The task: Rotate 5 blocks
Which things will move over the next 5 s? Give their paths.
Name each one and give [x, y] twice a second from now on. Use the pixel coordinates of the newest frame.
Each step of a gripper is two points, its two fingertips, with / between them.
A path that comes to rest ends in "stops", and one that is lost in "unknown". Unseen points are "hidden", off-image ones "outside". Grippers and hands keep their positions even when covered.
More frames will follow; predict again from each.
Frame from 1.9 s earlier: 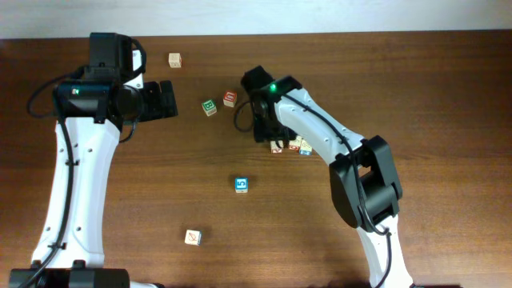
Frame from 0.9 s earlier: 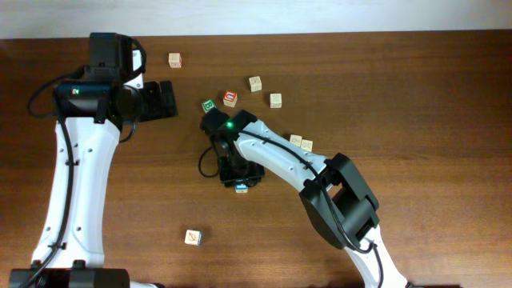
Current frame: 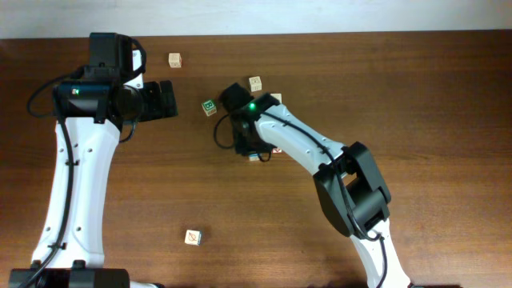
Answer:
wooden block with line drawing: [193, 238] [193, 238] [193, 238] [193, 238] [194, 236] [200, 222] [215, 180] hidden hidden [262, 147] [262, 147]
blue number 5 block: [254, 154] [264, 146] [266, 145] [266, 145] [266, 145] [266, 145] [266, 145] [266, 145] [269, 146] [276, 146] [276, 146]
wooden block with red side: [278, 146] [283, 145] [284, 145] [284, 145] [284, 145] [284, 145] [284, 145] hidden hidden [288, 146] [288, 146]
robot's left gripper: [126, 109]/[170, 100] [126, 109]/[170, 100] [126, 109]/[170, 100] [83, 109]/[124, 88] [69, 122]/[108, 97] stops
robot's right gripper: [250, 148]/[260, 147] [252, 140]/[271, 137] [206, 190]/[227, 185] [179, 226]/[205, 213] [184, 245]/[205, 232] [191, 233]/[201, 228] [218, 170]/[229, 164] [240, 149]/[250, 143] [253, 144]/[263, 138] [249, 149]/[268, 141] [242, 139]/[243, 138]

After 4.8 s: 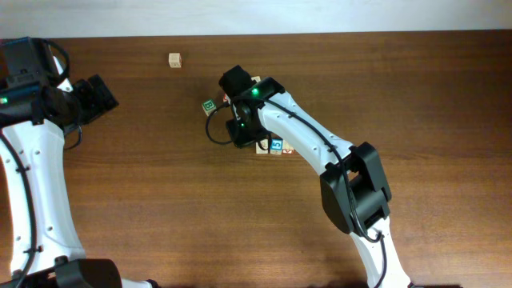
robot's right gripper: [243, 140]/[246, 139] [246, 144]/[246, 143] [256, 142]/[256, 142] [269, 102]/[271, 102] [289, 127]/[291, 127] [290, 135]/[291, 135] [290, 138]/[290, 138] [299, 111]/[301, 111] [304, 128]/[305, 128] [302, 136]/[303, 136] [303, 138]/[304, 139]

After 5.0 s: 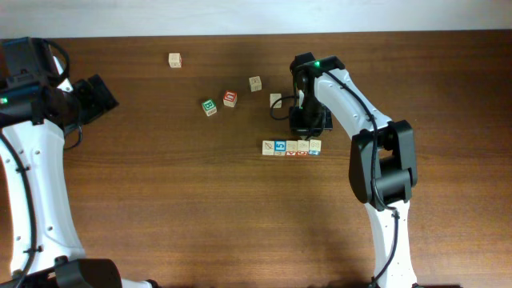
wooden block with line drawing: [268, 148] [268, 148] [268, 148] [268, 148] [268, 148] [268, 148] [266, 148] [264, 149] [250, 152] [237, 154] [236, 154]
blue number 5 block: [280, 148] [280, 148] [280, 148] [280, 148] [280, 148] [280, 148] [278, 148] [276, 149] [262, 151] [249, 154] [248, 154]
wooden block with red side: [291, 148] [291, 148] [291, 148] [291, 148] [291, 148] [291, 148] [290, 148] [287, 149] [273, 151] [261, 154] [260, 154]
wooden block with red side: [303, 148] [303, 148] [303, 148] [303, 148] [303, 148] [303, 148] [301, 148] [298, 148] [285, 150] [272, 153] [271, 153]
wooden block with blue side: [315, 147] [315, 147] [315, 147] [315, 147] [315, 148] [315, 148] [313, 148] [310, 147] [296, 150] [284, 152] [283, 152]
robot's left gripper: [69, 123]/[108, 97] [69, 123]/[108, 97] [69, 123]/[108, 97] [69, 123]/[108, 97] [69, 123]/[108, 97] [69, 123]/[108, 97] [69, 123]/[108, 97] [69, 123]/[108, 97] [69, 123]/[108, 97] [69, 123]/[108, 97] [83, 121]/[113, 100]
robot's right gripper: [303, 138]/[304, 139] [309, 124]/[310, 124] [313, 137]/[314, 137] [313, 138]/[314, 138] [311, 139]/[311, 139] [325, 100]/[330, 100] [332, 138]/[335, 139] [317, 143]/[319, 143] [300, 148]/[302, 148] [290, 150]/[294, 151] [320, 91]/[326, 91]

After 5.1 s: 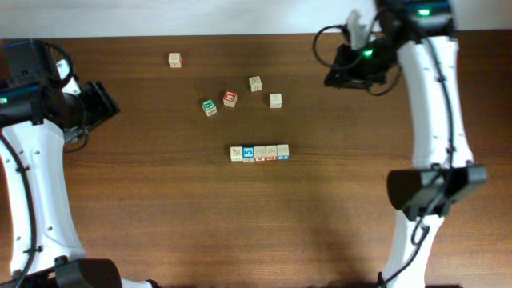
robot's left gripper: [95, 120]/[117, 104] [173, 121]/[173, 121] [197, 128]/[197, 128] [209, 142]/[209, 142] [213, 150]/[213, 150] [214, 150]/[214, 150] [212, 154]/[212, 154] [214, 158]/[214, 158] [215, 154]/[215, 154] [217, 151]/[217, 151] [220, 152]/[220, 152]
robot's right gripper: [327, 81]/[334, 82] [355, 94]/[360, 94] [309, 130]/[309, 130] [302, 146]/[302, 146] [294, 152]/[294, 152] [285, 156]/[285, 156] [283, 157]/[284, 157] [288, 150]/[289, 150] stops

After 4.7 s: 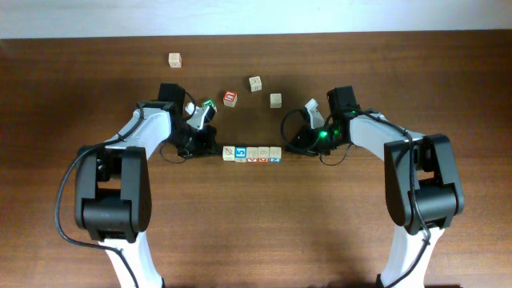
robot's left gripper: [218, 151]/[218, 151] [220, 152]/[220, 152] [220, 152]/[220, 152] [220, 152]/[220, 152] [220, 152]/[220, 152] [220, 152]/[220, 152] [219, 152]/[219, 152] [216, 152]/[216, 152] [213, 152]/[213, 152] [212, 152]/[212, 152] [204, 152]/[204, 152]
robot's right gripper: [287, 148]/[287, 148] [287, 150]/[288, 151] [286, 156]/[286, 156] [284, 155]/[284, 155] [286, 155]/[286, 155] [283, 155]/[283, 155] [280, 155]/[281, 155] [277, 156]/[277, 156] [273, 154]/[273, 154] [273, 157]/[273, 157] [279, 159]/[279, 159]

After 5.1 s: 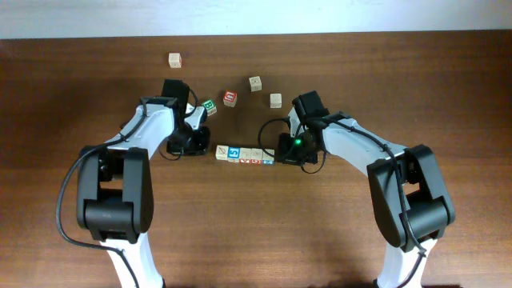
wooden block with red side: [257, 156] [257, 156] [257, 156] [257, 156] [258, 156] [258, 156] [257, 156] [255, 156] [253, 156] [250, 154] [247, 151]
wooden block with blue side: [268, 157] [268, 157] [268, 157] [269, 157] [269, 157] [270, 157] [269, 157] [267, 157] [265, 156] [262, 154] [259, 150]
robot's left gripper: [200, 151]/[200, 151] [207, 145]/[207, 145] [212, 148]/[212, 148] [214, 148]/[214, 148] [214, 150]/[214, 150] [214, 150]/[214, 150] [214, 150]/[214, 150] [212, 149]/[212, 149] [211, 149]/[211, 149] [209, 150]/[209, 150] [206, 150]/[206, 150]
robot's right gripper: [279, 159]/[279, 159] [282, 153]/[282, 153] [281, 154]/[281, 154] [280, 155]/[280, 155] [277, 157]/[277, 157] [277, 157]/[277, 157] [276, 157]/[276, 157] [274, 157]/[274, 157] [272, 157]/[273, 157] [270, 155]/[270, 155] [263, 150]/[263, 150]

